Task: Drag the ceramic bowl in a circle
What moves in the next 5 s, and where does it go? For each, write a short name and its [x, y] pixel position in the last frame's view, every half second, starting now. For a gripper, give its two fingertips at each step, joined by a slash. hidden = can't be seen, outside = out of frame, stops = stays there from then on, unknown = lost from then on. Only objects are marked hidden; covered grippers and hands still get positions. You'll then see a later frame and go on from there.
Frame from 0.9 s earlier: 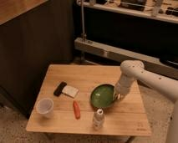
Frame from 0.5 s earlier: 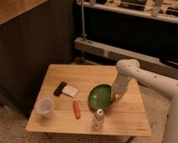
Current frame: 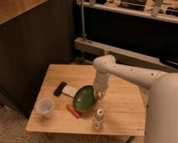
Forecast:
green ceramic bowl: [85, 99] [86, 95] [88, 90] [89, 86] [90, 81] [91, 77] [91, 78] [100, 76] [106, 78] [112, 81] [110, 85]
white brush with black handle: [66, 90] [65, 89] [64, 88] [63, 88] [62, 87] stops
robot's right gripper: [98, 98]/[96, 98] [90, 87]/[89, 86] [96, 78]/[95, 77] [97, 77]/[96, 77] [97, 77]/[96, 77] [102, 78]/[101, 78] [101, 80]/[100, 79] [110, 79]/[109, 79] [116, 81]/[115, 81] [121, 87]/[120, 86] [122, 91]/[121, 90]

